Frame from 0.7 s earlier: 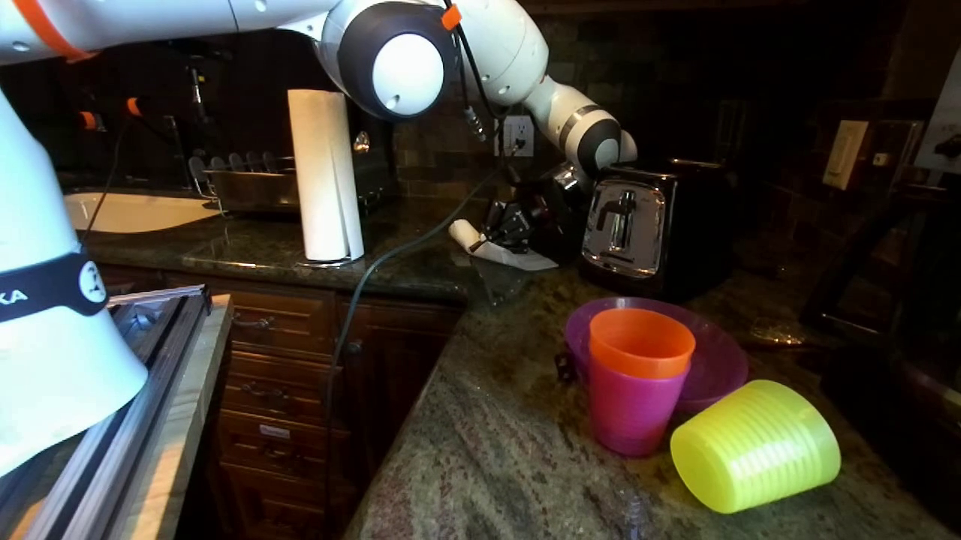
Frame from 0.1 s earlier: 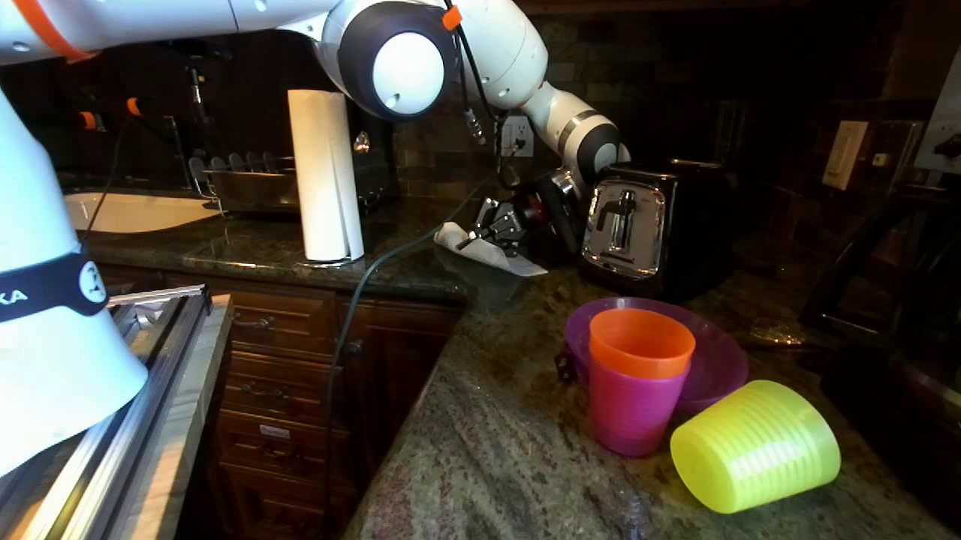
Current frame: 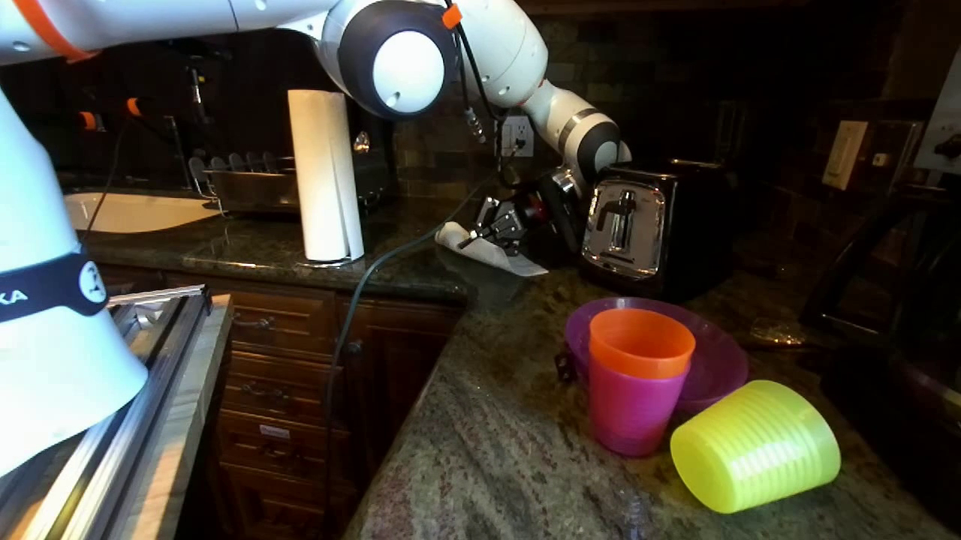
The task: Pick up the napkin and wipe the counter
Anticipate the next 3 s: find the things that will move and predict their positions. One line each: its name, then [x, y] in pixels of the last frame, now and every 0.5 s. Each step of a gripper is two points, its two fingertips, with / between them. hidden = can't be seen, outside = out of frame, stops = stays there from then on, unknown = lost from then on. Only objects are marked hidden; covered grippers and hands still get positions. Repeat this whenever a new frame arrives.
white paper napkin: [485, 249] [504, 228] [534, 211] [556, 216] [557, 231] stops
gripper: [463, 251]/[463, 250] [489, 220]/[488, 220] [524, 180]/[524, 180] [551, 199]/[550, 199] [548, 225]/[537, 222] [545, 198]/[511, 190] [541, 172]/[498, 165]

